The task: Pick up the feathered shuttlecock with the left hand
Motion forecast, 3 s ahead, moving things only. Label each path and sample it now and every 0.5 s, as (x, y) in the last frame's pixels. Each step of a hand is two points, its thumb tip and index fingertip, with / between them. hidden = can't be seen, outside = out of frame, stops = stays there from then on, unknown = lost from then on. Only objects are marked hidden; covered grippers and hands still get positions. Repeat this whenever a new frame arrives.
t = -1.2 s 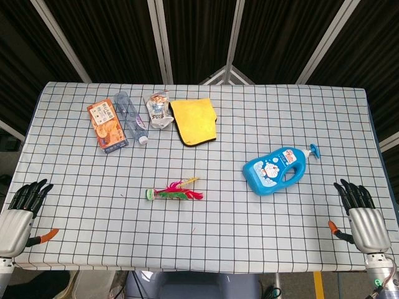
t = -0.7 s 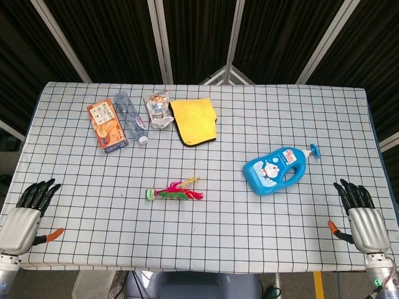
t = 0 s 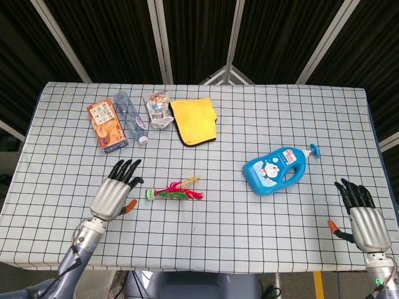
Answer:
feathered shuttlecock: (174, 192) (174, 192) (174, 192) (174, 192) (174, 192) (174, 195) (160, 185)
left robot hand: (136, 201)/(143, 182) (170, 201)/(177, 184) (180, 200)/(185, 187) (182, 199)/(186, 189) (182, 198)/(185, 191) (176, 192)/(178, 189) (151, 192)/(152, 189)

